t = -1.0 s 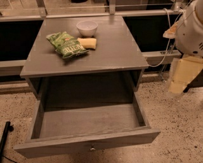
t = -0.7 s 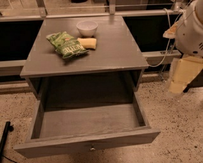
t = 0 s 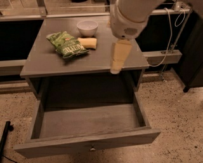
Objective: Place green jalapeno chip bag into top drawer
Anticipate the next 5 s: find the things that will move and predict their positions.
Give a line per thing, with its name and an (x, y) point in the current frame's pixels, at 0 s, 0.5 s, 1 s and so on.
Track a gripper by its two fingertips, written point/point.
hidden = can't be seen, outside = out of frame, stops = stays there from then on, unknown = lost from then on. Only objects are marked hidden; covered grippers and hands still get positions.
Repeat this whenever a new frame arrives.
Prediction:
green jalapeno chip bag: (67, 45) (67, 45) (67, 45) (67, 45) (67, 45) (67, 45) (67, 45) (67, 44) (67, 45) (75, 55) (87, 69)
robot gripper with tan fingers: (115, 73)/(113, 68) (109, 71)/(108, 67) (106, 68)/(104, 64) (91, 64)/(90, 59) (80, 61)/(79, 55) (72, 59)/(71, 51) (68, 59)/(66, 49) (66, 54)/(65, 48) (66, 52)/(65, 48) (76, 56)/(75, 52) (90, 74)/(89, 70)

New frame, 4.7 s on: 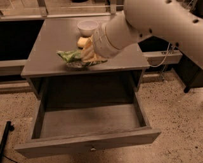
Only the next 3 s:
green jalapeno chip bag: (80, 59) (90, 74) (98, 100) (102, 120) (101, 118) stops
robot gripper with tan fingers: (82, 59)/(81, 55) (94, 82)/(93, 78) (100, 102)/(98, 99) (100, 115)/(98, 111) (97, 111)/(96, 108) (96, 108)/(95, 105) (96, 108)/(95, 105)

